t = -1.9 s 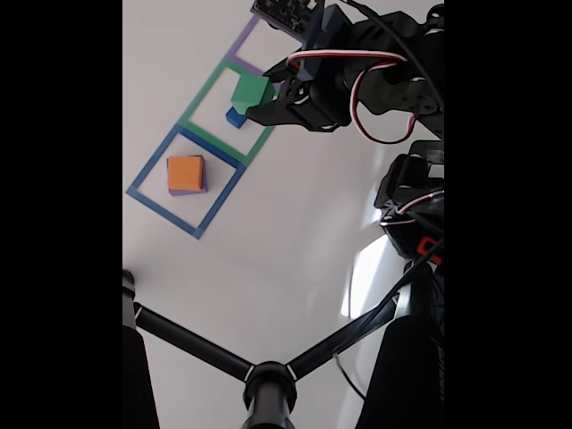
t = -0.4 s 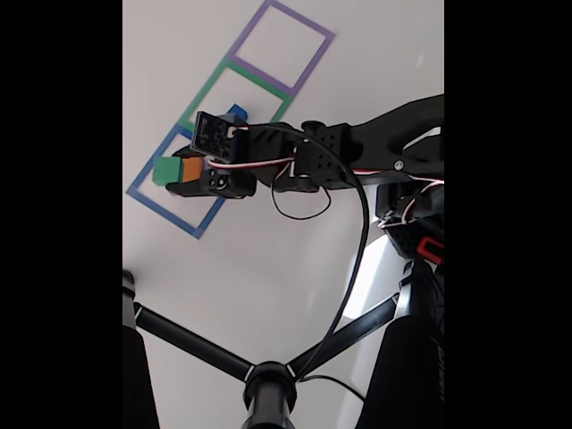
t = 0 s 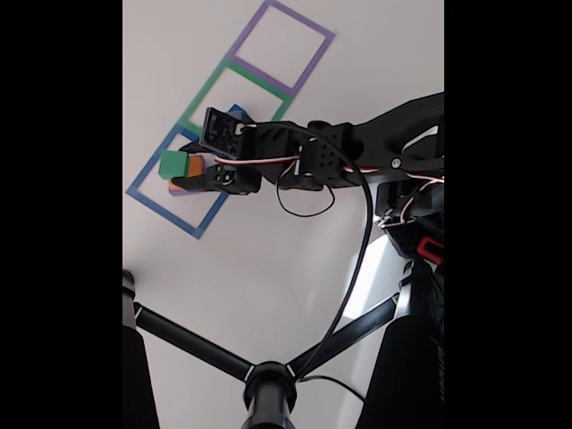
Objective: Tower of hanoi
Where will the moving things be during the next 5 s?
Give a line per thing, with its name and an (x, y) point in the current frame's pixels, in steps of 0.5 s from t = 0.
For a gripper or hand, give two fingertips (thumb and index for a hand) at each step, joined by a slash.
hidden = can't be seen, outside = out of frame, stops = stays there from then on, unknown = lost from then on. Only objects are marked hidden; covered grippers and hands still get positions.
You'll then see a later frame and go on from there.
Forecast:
black robot gripper: (172, 181)/(180, 150) (175, 182)/(183, 151) (174, 189)/(183, 150) (178, 163)/(187, 127) (235, 106)/(242, 85) (284, 77)/(294, 60) (269, 87)/(289, 60) (230, 109)/(260, 69) (224, 122)/(253, 82) (220, 131)/(245, 90) (219, 135)/(243, 95)

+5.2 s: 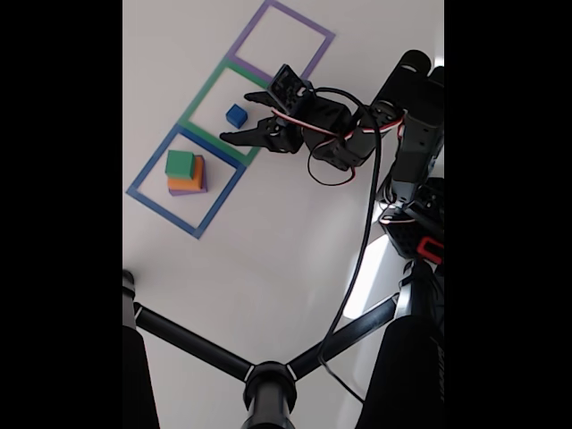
small blue cube: (237, 116) (237, 116) (237, 116) (239, 111) (235, 103) (222, 89) (232, 93) (216, 122) (185, 145) (173, 155) (176, 156)
black robot gripper: (220, 136)/(244, 97) (221, 135)/(243, 99) (223, 126)/(240, 98) (228, 117)/(241, 99) (224, 111)/(236, 93) (211, 101)/(223, 78) (220, 109)/(231, 81) (205, 138)/(213, 108) (175, 160)/(181, 132) (161, 169)/(168, 142) (163, 174)/(171, 142)

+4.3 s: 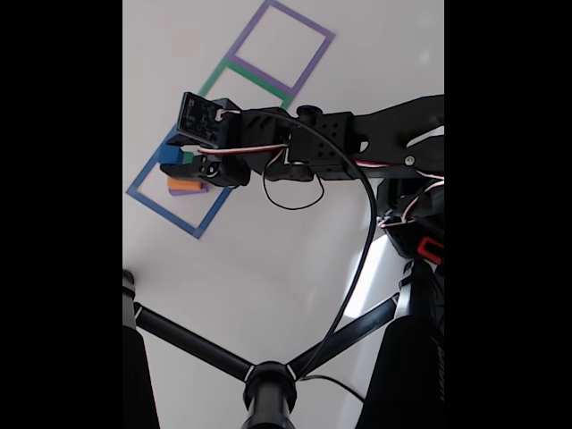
black robot gripper: (161, 167)/(167, 142) (162, 172)/(170, 142) (163, 177)/(173, 142) (172, 175)/(182, 138) (208, 146)/(214, 119) (244, 116)/(247, 99) (249, 115)/(252, 105) (246, 121)/(250, 117) (243, 127)/(248, 129) (269, 162)/(273, 162) (286, 176)/(290, 176)

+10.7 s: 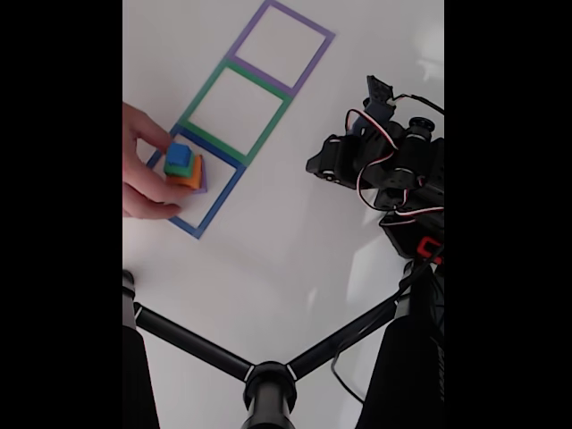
green block: (179, 164) (177, 162) (178, 165) (178, 167) (178, 167) (179, 166) (192, 127) (241, 51) (273, 31) (278, 31) (278, 30)
small blue cube: (178, 155) (175, 154) (177, 158) (176, 161) (176, 162) (176, 162) (190, 120) (239, 42) (273, 20) (278, 19) (278, 18)
orange block: (184, 172) (182, 170) (182, 171) (182, 171) (183, 171) (183, 171) (197, 133) (243, 60) (274, 41) (278, 41) (279, 40)
large purple block: (187, 176) (187, 176) (187, 176) (187, 176) (187, 176) (187, 175) (201, 138) (246, 67) (275, 50) (279, 50) (280, 49)
human hand: (176, 149)/(189, 192) (178, 147)/(189, 193) (179, 148)/(186, 184) (177, 141)/(184, 195) (178, 145)/(183, 196) (179, 152)/(183, 195) (192, 110)/(195, 155) (238, 34)/(237, 81) (270, 13)/(263, 60) (275, 13)/(265, 60) (275, 14)/(265, 60)

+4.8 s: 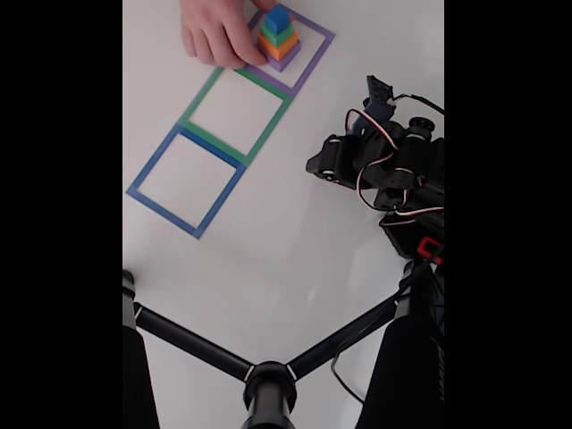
human hand: (275, 13)/(264, 62) (273, 14)/(266, 58) (270, 15)/(276, 54) (266, 16)/(285, 50) (267, 21)/(289, 42) (271, 14)/(294, 33) outside outside outside outside outside

